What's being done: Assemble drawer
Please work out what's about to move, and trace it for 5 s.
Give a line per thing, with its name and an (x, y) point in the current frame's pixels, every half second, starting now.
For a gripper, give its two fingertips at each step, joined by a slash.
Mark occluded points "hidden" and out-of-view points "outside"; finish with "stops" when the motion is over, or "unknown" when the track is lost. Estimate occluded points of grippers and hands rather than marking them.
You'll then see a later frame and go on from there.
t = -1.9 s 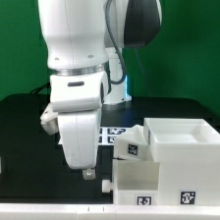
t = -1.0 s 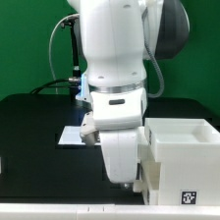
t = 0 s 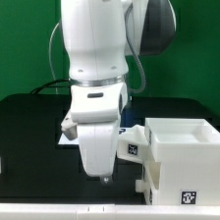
gripper: (107, 180)/(110, 159) (101, 176)/(106, 156) (102, 176)/(106, 156) (103, 173)/(110, 153) (103, 164)/(113, 147) (109, 156)/(123, 141) (115, 147)/(129, 133) (132, 129)/(145, 117) (132, 129)/(145, 117) (132, 129)/(145, 117) (138, 122)/(150, 112)

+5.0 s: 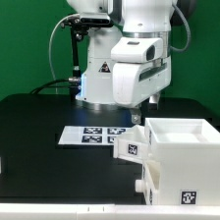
white drawer with knob: (139, 144) (139, 144) (139, 144) (140, 144) (141, 143) (122, 141) (112, 139) (105, 140) (102, 141) (95, 147) (92, 147)
gripper: (138, 122)/(150, 112) (144, 127)/(156, 118) (144, 130)/(155, 121) (145, 142)/(155, 133) (149, 139)/(152, 137) (139, 135)/(140, 134) (117, 132)/(118, 132) (105, 134)/(105, 133) (105, 132)/(105, 131) (100, 137)/(101, 136) (92, 134)/(92, 133)

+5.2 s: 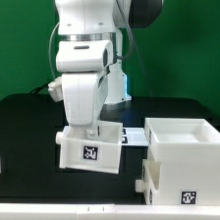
white drawer with knob: (91, 145) (112, 154) (116, 158) (120, 160) (123, 160) (129, 161) (135, 162) (141, 163) (138, 163) stops
gripper: (92, 135)/(93, 134) (111, 142)/(111, 142) (113, 146)/(113, 146) (117, 147)/(117, 146) (120, 149)/(120, 148) (129, 150)/(129, 149) (132, 152)/(132, 151) (135, 151)/(135, 151) (129, 149)/(128, 143) (110, 139)/(111, 124) (80, 142)/(84, 127)

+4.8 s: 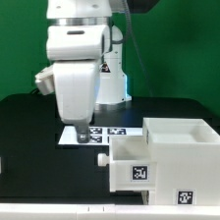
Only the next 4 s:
white drawer housing: (181, 164) (181, 164) (180, 159) (183, 158) (181, 160) (180, 160) (182, 160) (182, 160) (185, 158)
white drawer with knob: (173, 185) (173, 185) (171, 179) (173, 178) (172, 180) (172, 180) (173, 180) (173, 180) (174, 177)
white drawer with knob: (138, 163) (138, 163) (142, 155) (148, 154) (145, 157) (145, 157) (155, 158) (171, 158) (183, 156)
gripper: (88, 139)/(91, 124) (87, 149)/(91, 132) (108, 158)/(112, 143) (112, 153)/(117, 139) (97, 159)/(103, 144) (86, 159)/(92, 144) (114, 163)/(112, 149) (129, 161)/(126, 149) (144, 158)/(139, 147)

